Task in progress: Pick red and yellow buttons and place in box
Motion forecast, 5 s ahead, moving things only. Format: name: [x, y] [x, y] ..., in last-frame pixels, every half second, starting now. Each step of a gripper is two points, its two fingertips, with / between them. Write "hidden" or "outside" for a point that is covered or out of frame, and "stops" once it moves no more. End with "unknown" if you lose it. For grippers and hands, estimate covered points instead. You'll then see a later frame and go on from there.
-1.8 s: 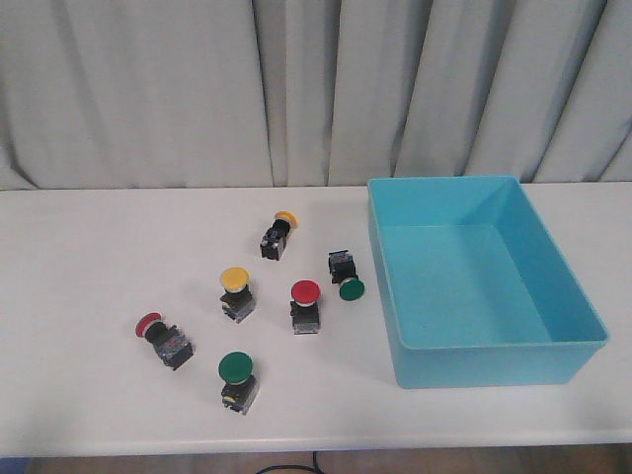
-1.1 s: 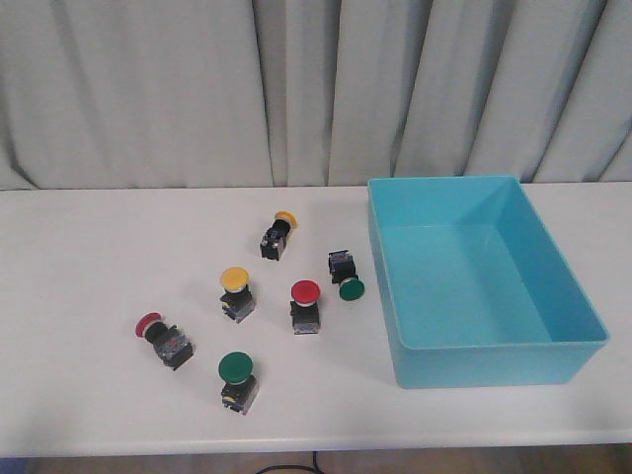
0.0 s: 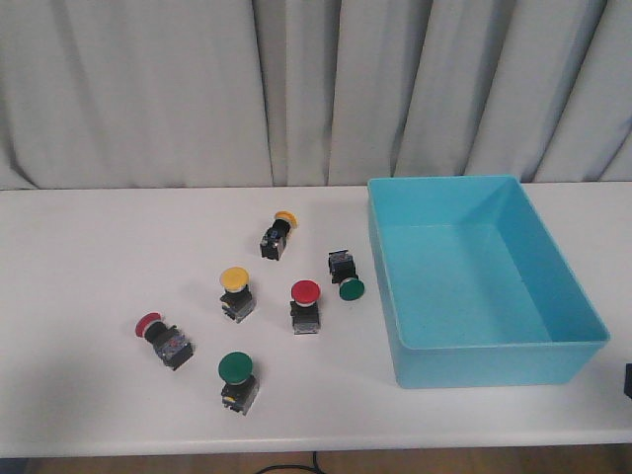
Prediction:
red push button: [305, 307] [305, 307] [305, 307] [305, 307] [305, 307] [305, 307] [305, 301] [303, 270] [255, 248] [212, 281] [198, 340]
robot's left gripper: outside outside outside/[16, 303] [187, 282]/[210, 330] [274, 274]/[284, 314] [307, 285]/[313, 319] [309, 299]/[313, 320] [306, 260]/[318, 276] [266, 207]/[283, 224] [160, 284]/[180, 307] [195, 320]/[209, 351]
robot's right gripper: outside outside outside outside outside outside outside outside outside outside [575, 382]/[621, 374]

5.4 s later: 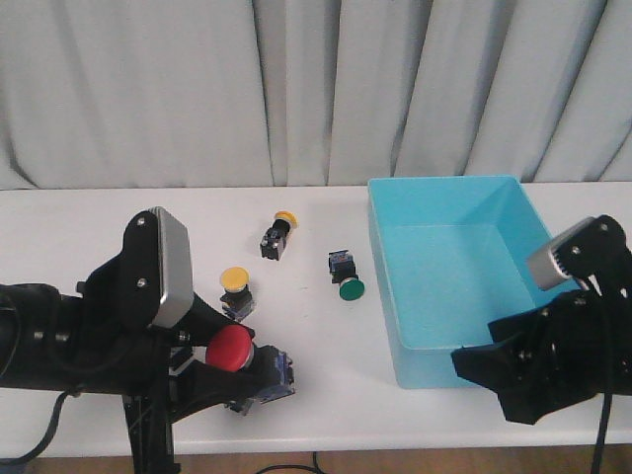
red push button: [251, 363] [254, 369] [255, 371] [255, 370] [304, 345] [388, 302] [472, 260] [510, 281] hidden hidden hidden
robot's left gripper: [249, 345]/[254, 383] [252, 349]/[257, 387] [253, 354]/[258, 393] [253, 353]/[257, 393] [253, 344]/[259, 402] [228, 348]/[232, 423] [188, 356]/[200, 420] stops
robot's right gripper: [464, 360]/[490, 336] [335, 407]/[342, 353] [273, 413]/[276, 351] [269, 402]/[270, 366] [268, 405]/[269, 371] [307, 411]/[309, 380] [450, 298]/[469, 288] [502, 315]/[524, 314] [483, 328]/[503, 327] [478, 333]/[507, 329] [450, 244]/[483, 237]

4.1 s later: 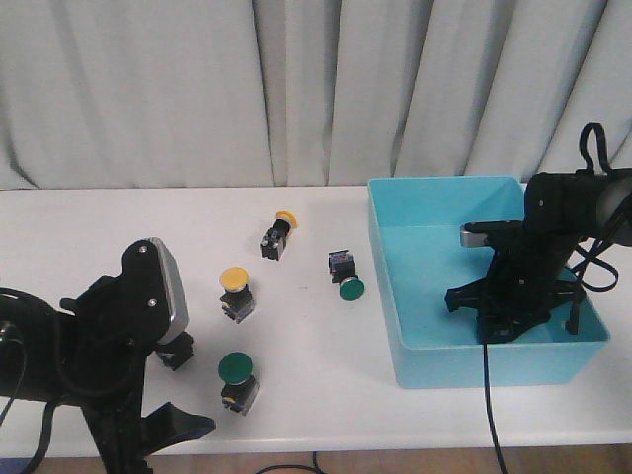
yellow push button: [237, 294] [237, 294] [237, 294] [237, 294] [237, 294] [237, 294] [235, 288] [215, 274] [173, 299] [192, 366] [254, 398]
robot's left gripper: [188, 356]/[200, 420] [188, 356]/[200, 420] [188, 356]/[200, 419] [187, 343]/[206, 400] [185, 274]/[222, 298] [222, 268]/[253, 288] [234, 287]/[255, 300] [227, 242]/[248, 252] [141, 292]/[166, 308] [203, 336]/[216, 368] [268, 380]/[268, 425]
robot's right gripper: [483, 337]/[502, 335] [478, 323]/[508, 320] [428, 243]/[462, 232] [398, 375]/[428, 347] [393, 364]/[425, 337] [393, 362]/[424, 335] [393, 362]/[424, 335] [392, 362]/[424, 334] [393, 363]/[424, 335] [400, 394]/[426, 363] [338, 452]/[347, 380]

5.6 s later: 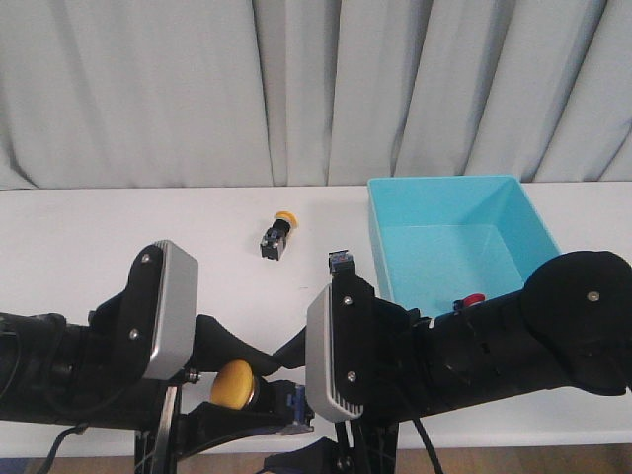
yellow push button: [262, 398] [265, 391] [265, 391] [279, 380] [346, 330] [425, 283] [447, 259] [434, 267] [432, 275] stops
robot's left gripper: [275, 376]/[276, 422] [278, 371]/[280, 416] [278, 371]/[281, 415] [278, 361]/[282, 426] [239, 347]/[248, 419] [207, 357]/[217, 426] [207, 357]/[217, 425] [207, 357]/[217, 425] [207, 357]/[218, 426] [206, 360]/[219, 427] [213, 360]/[231, 423]
robot's right gripper: [277, 450]/[281, 371] [277, 430]/[279, 388] [277, 428]/[279, 391] [277, 428]/[279, 392] [310, 408]/[314, 376] [456, 320]/[477, 314] [441, 282]/[459, 280] [427, 293]/[445, 291] [431, 268]/[453, 265] [442, 264]/[467, 255] [541, 402]/[570, 387]

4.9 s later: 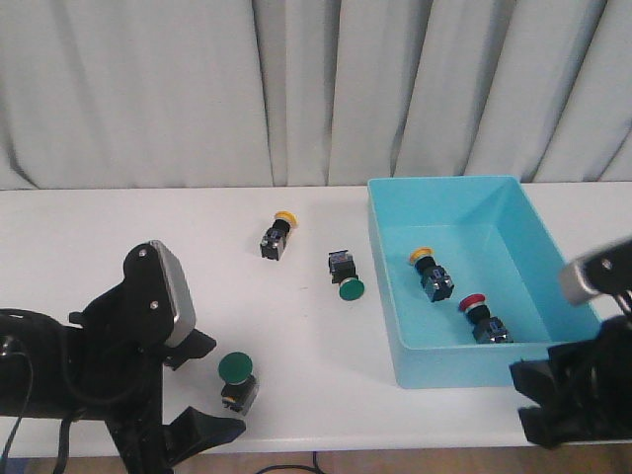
robot's left gripper: [213, 360]/[230, 423] [216, 366]/[231, 414] [225, 390]/[226, 392] [227, 390]/[227, 391] [225, 387]/[225, 387] [35, 296]/[35, 296] outside outside stops
robot's right gripper: [525, 381]/[554, 367] [562, 411]/[588, 397] [574, 404]/[575, 403] [576, 411]/[576, 411] stops

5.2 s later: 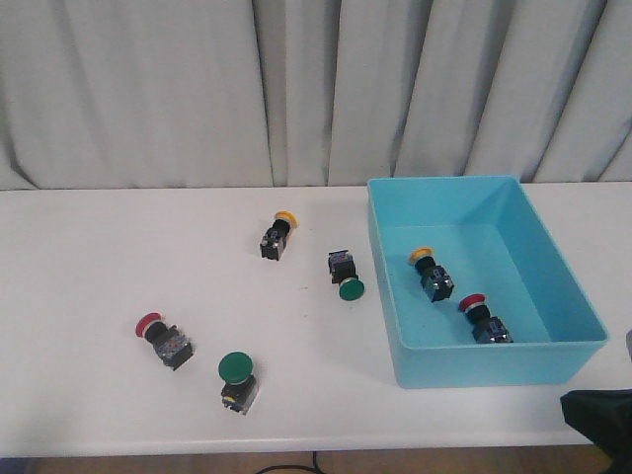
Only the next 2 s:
robot's right gripper: [577, 414]/[577, 414] outside outside outside outside

